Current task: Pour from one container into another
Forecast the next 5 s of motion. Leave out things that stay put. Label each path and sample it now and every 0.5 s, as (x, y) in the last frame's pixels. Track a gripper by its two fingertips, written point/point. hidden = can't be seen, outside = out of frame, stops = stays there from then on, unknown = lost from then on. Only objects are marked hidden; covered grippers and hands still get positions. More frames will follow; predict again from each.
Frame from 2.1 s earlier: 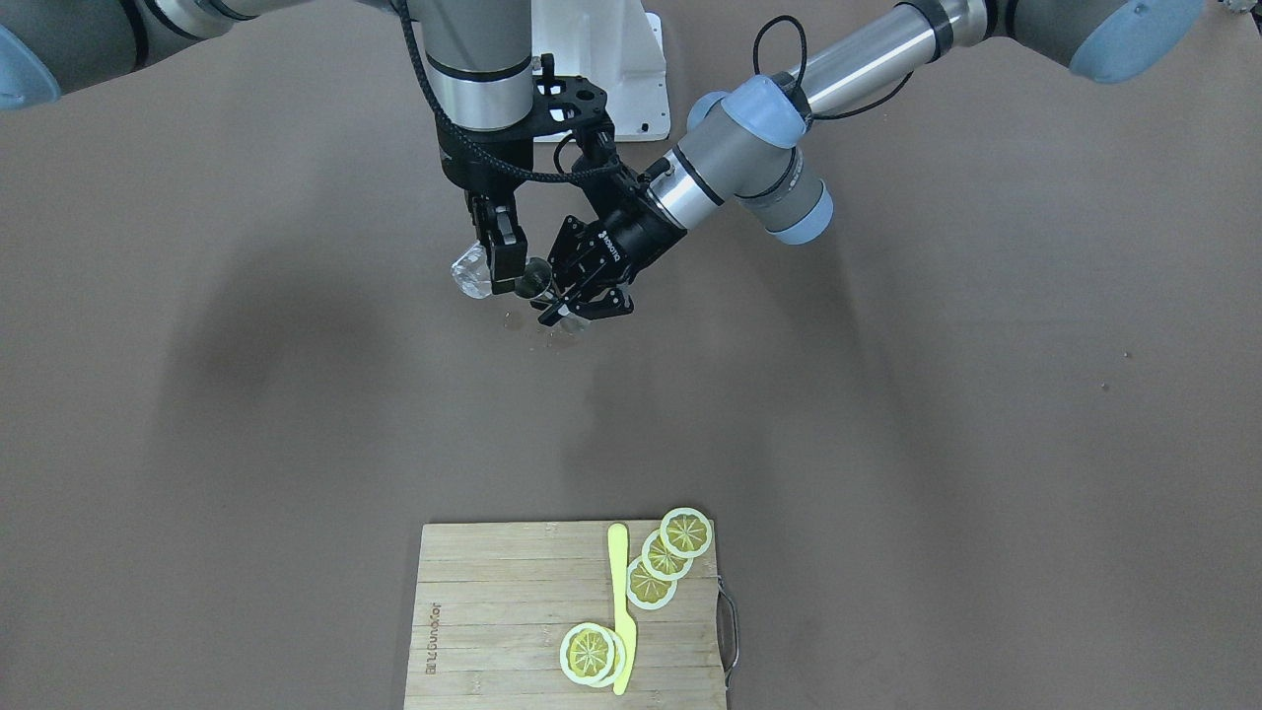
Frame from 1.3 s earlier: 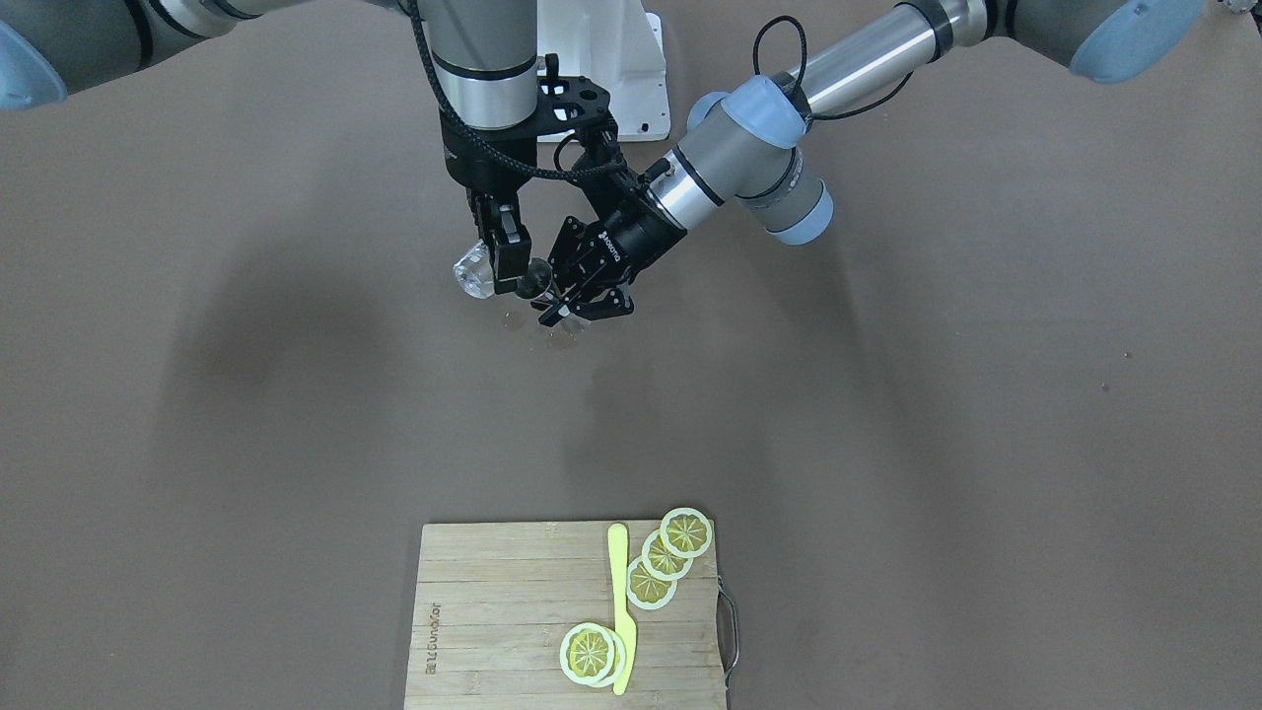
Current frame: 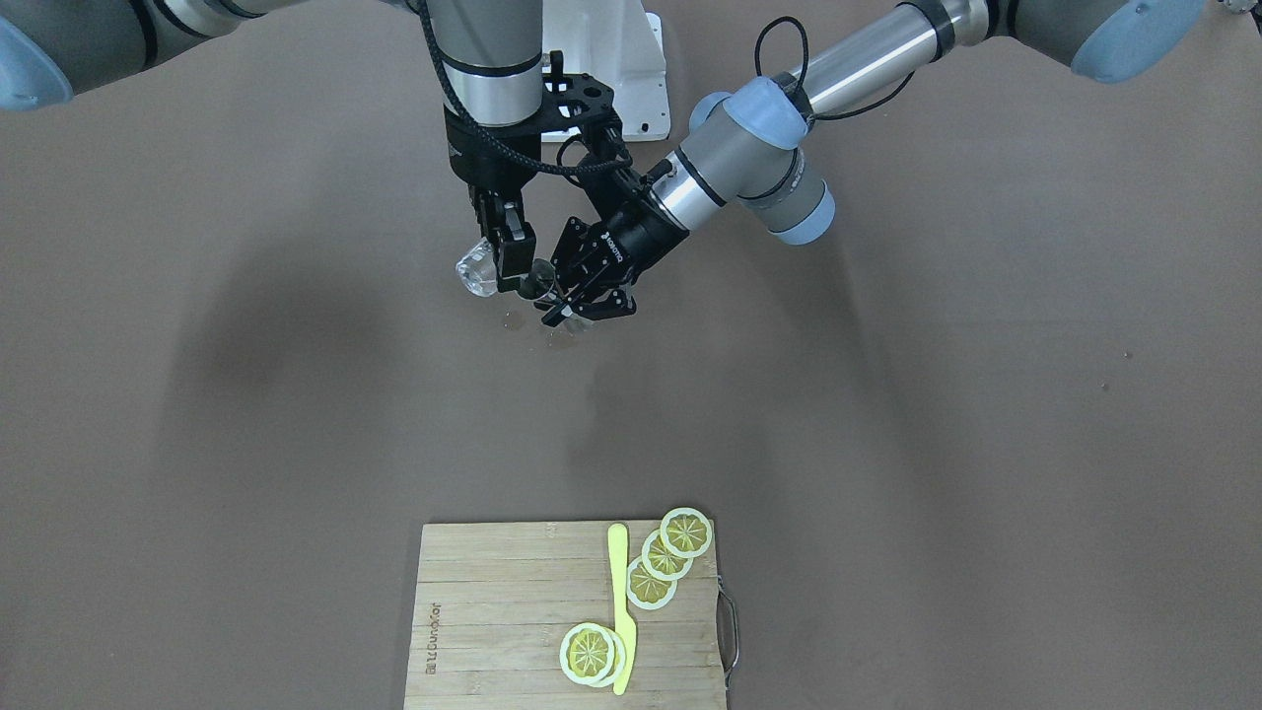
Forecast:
small clear glass cup: (493, 264) (495, 262) (496, 260) (495, 259) (487, 259) (385, 277) (283, 294) (184, 317) (92, 354) (33, 381) (6, 396)
steel double-cone jigger: (552, 300) (552, 300) (552, 300) (552, 300) (555, 301) (595, 326) (635, 350) (689, 372) (788, 386) (856, 378) (896, 352)
robot's left gripper: (543, 324)/(537, 311) (543, 324)/(536, 311) (543, 325)/(537, 311) (544, 325)/(538, 312) (545, 325)/(538, 312) (545, 323)/(538, 310) (579, 355)/(571, 342) (683, 413)/(671, 399) (807, 434)/(793, 422) (871, 400)/(857, 389) (881, 393)/(866, 382)
robot's right gripper: (491, 258)/(504, 290) (494, 256)/(507, 288) (497, 252)/(511, 284) (498, 246)/(511, 278) (479, 253)/(489, 287) (406, 262)/(411, 296) (309, 281)/(306, 319) (198, 317)/(187, 357) (90, 359)/(73, 402) (33, 375)/(14, 417) (24, 380)/(6, 422)

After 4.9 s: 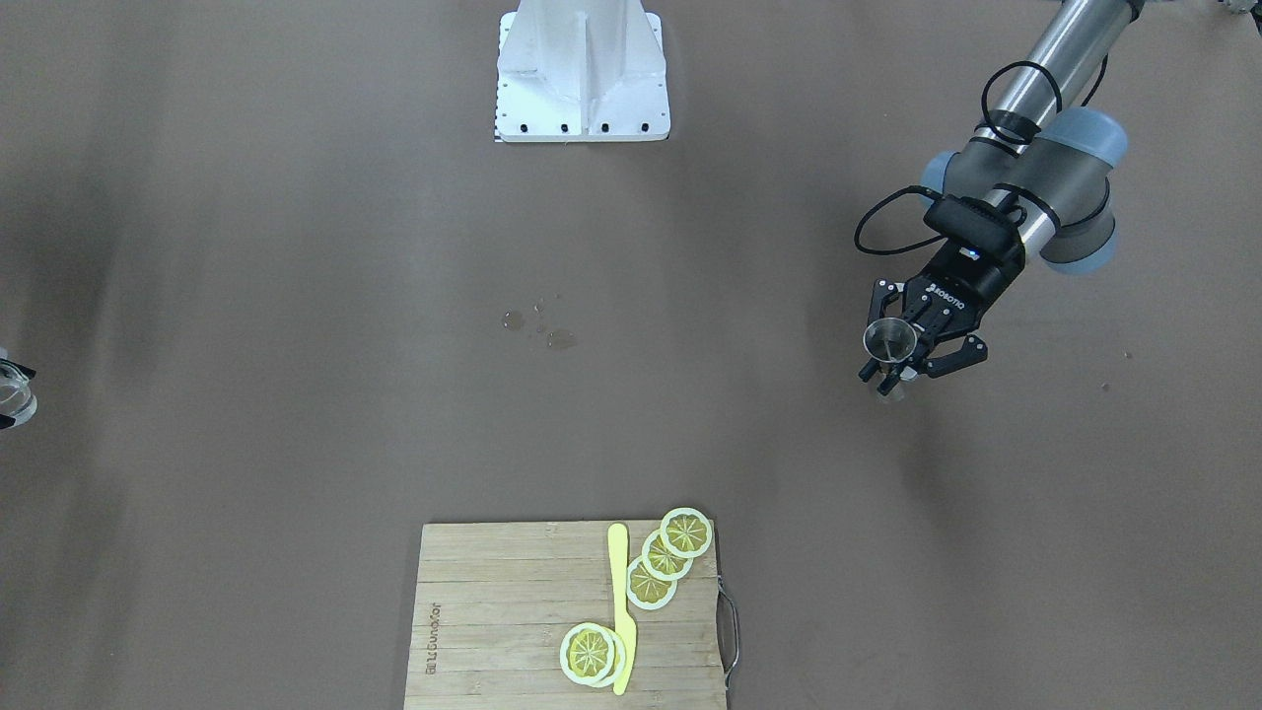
small clear glass cup: (6, 396) (8, 392) (11, 387) (14, 383) (53, 378) (95, 372) (129, 373) (145, 383) (162, 394) (175, 400) (184, 402)
steel double-cone jigger: (893, 355) (912, 333) (932, 310) (951, 288) (959, 294) (966, 302) (969, 309) (966, 312) (964, 316) (960, 319) (955, 322)
robot's left gripper: (878, 394)/(862, 382) (901, 361)/(884, 353) (913, 317)/(895, 312) (947, 319)/(930, 315) (953, 323)/(936, 318) (963, 335)/(947, 330) (963, 341)/(947, 337) (956, 346)/(941, 342) stops
robot's right gripper: (23, 381)/(5, 422) (27, 378)/(8, 420) (27, 385)/(2, 428) (38, 376)/(6, 418) (81, 363)/(46, 402) (128, 362)/(95, 399) (159, 369)/(129, 404) (161, 380)/(131, 413) (182, 391)/(154, 423) (204, 399)/(177, 431) (210, 400)/(183, 432)

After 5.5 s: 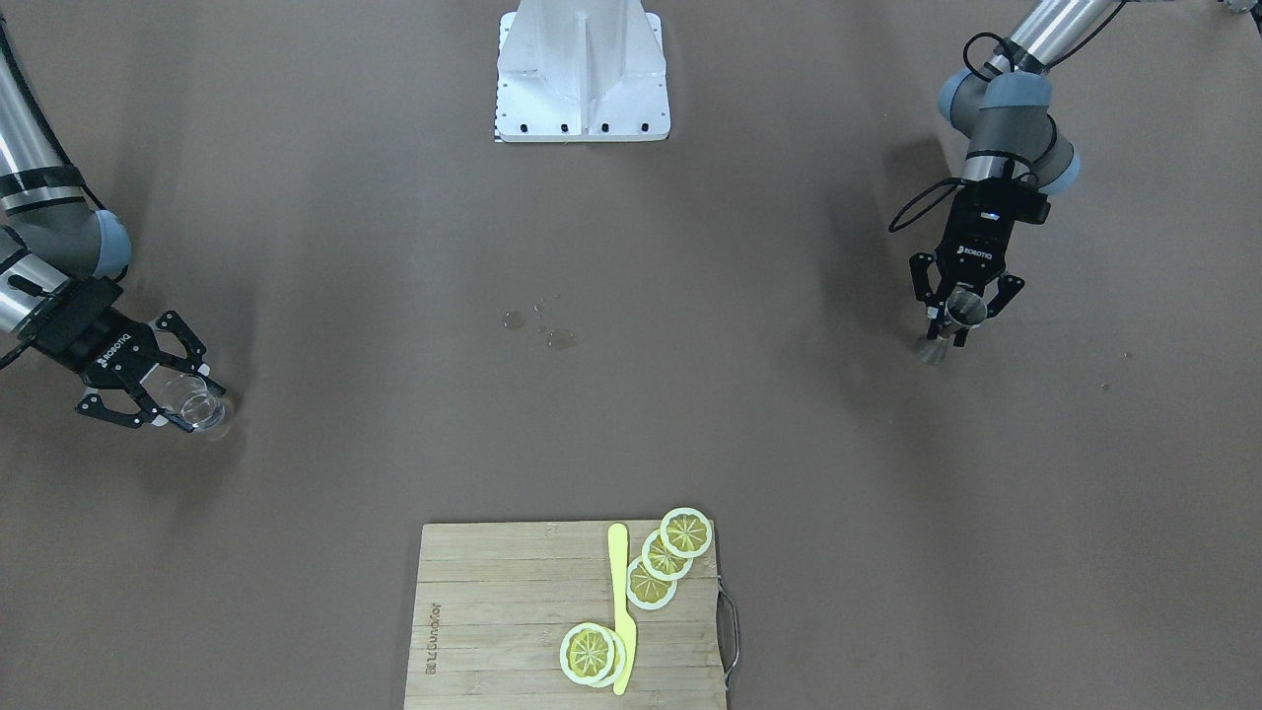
robot's left gripper: (954, 347)/(931, 341) (958, 347)/(929, 340) (982, 342)/(913, 324) (979, 329)/(909, 309) (995, 306)/(925, 284) (1007, 272)/(936, 246) (1020, 254)/(940, 230) (1068, 267)/(973, 254) (1121, 296)/(1020, 293) (1172, 272)/(1078, 282) (1171, 270)/(1087, 273)
robot's right gripper: (216, 399)/(189, 431) (223, 394)/(195, 426) (227, 393)/(200, 424) (228, 393)/(201, 425) (227, 395)/(199, 427) (231, 377)/(179, 434) (231, 374)/(177, 433) (212, 371)/(156, 432) (145, 357)/(79, 419) (91, 354)/(13, 411) (32, 387)/outside

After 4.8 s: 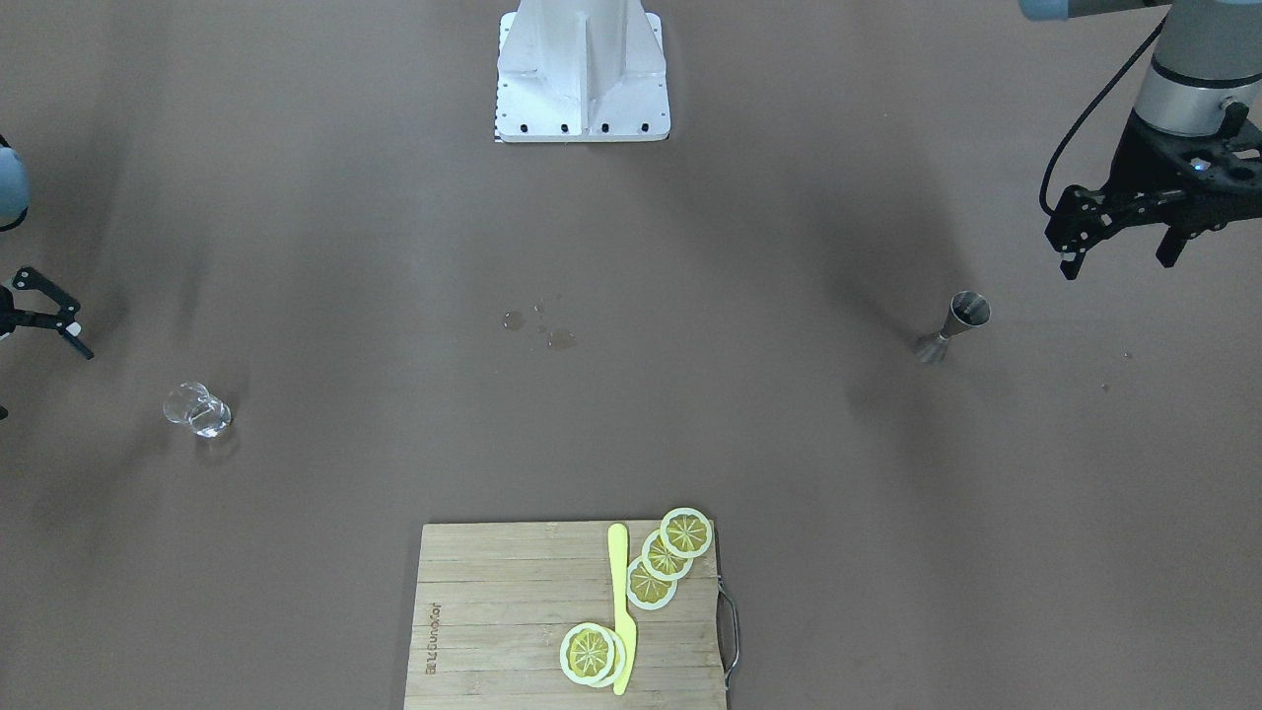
robot's left gripper: (1154, 263)/(1067, 272) (1226, 284)/(1146, 279) outside/(1237, 279) outside outside outside outside stops
robot's right gripper: (69, 370)/outside outside outside outside outside outside stops

